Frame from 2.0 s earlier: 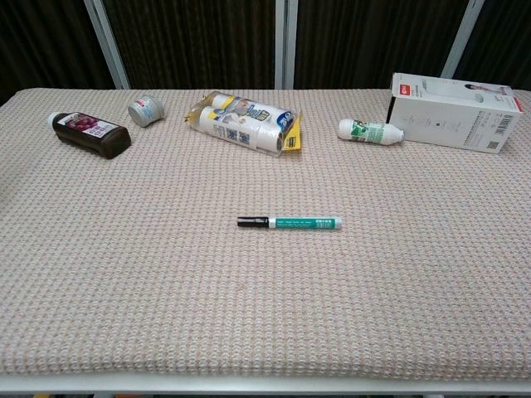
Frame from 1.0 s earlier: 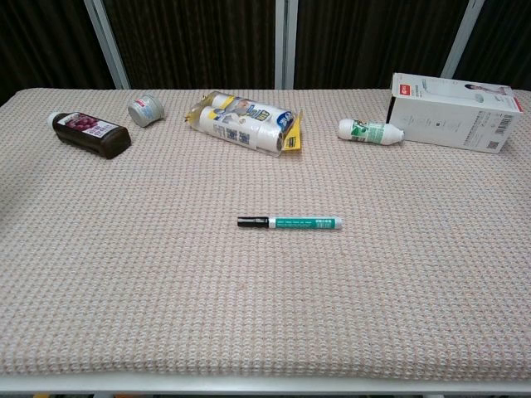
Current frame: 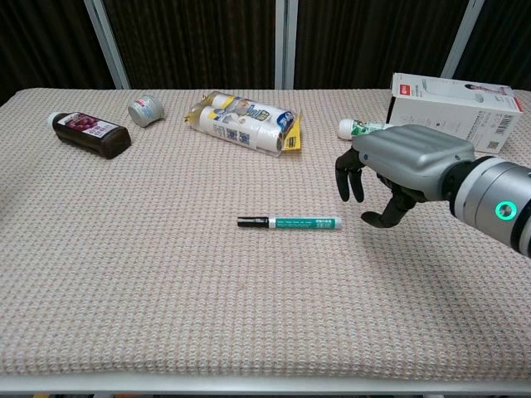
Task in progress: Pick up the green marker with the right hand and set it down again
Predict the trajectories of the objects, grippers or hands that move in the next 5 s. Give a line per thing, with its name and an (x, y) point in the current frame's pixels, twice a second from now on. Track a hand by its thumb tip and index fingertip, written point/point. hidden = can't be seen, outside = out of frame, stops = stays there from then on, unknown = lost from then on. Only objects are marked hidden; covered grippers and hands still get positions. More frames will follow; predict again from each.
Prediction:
green marker: (295, 223) (295, 223) (295, 223) (295, 223) (296, 223) (300, 224) (322, 186) (331, 132) (317, 100) (286, 96) (256, 96)
black marker cap: (253, 222) (253, 222) (253, 222) (252, 221) (252, 222) (257, 228) (278, 189) (286, 135) (273, 98) (242, 95) (212, 95)
left robot hand: outside outside outside outside outside outside outside outside (80, 95)/(88, 47) (124, 103)/(133, 61) (154, 90)/(158, 59)
right robot hand: (363, 216)/(345, 199) (341, 225)/(322, 203) (330, 232)/(315, 210) (326, 235)/(311, 214) (326, 233)/(311, 215) (330, 231)/(315, 215) (352, 193)/(337, 179) (363, 139)/(347, 125) (349, 112)/(336, 95) (316, 107)/(304, 90) (285, 106)/(275, 90)

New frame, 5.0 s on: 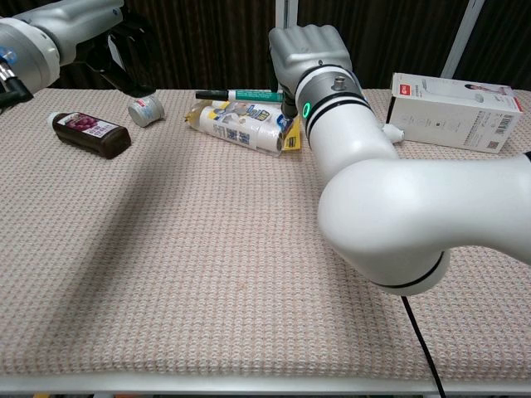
green marker: (256, 96) (246, 99) (239, 100) (233, 100) (230, 101) (228, 102) (226, 102) (229, 101) (251, 103) (291, 123) (323, 177)
black marker cap: (212, 95) (202, 98) (196, 96) (190, 96) (186, 96) (184, 97) (182, 99) (180, 98) (167, 107) (144, 136) (131, 176)
left robot hand: (154, 90)/(158, 59) (161, 101)/(161, 76) (170, 104)/(170, 85) (176, 107)/(176, 89) (178, 107)/(179, 90) (177, 106)/(182, 92) (174, 105)/(183, 93) (168, 103)/(177, 92) (152, 111)/(158, 100) (129, 141)/(133, 130) (117, 177)/(119, 165)
right robot hand: (285, 106)/(275, 90) (275, 111)/(264, 95) (269, 113)/(257, 96) (264, 113)/(252, 96) (260, 113)/(249, 97) (259, 114)/(247, 98) (257, 115)/(246, 99) (262, 114)/(251, 97) (285, 115)/(274, 99) (321, 135)/(311, 119) (352, 183)/(340, 166)

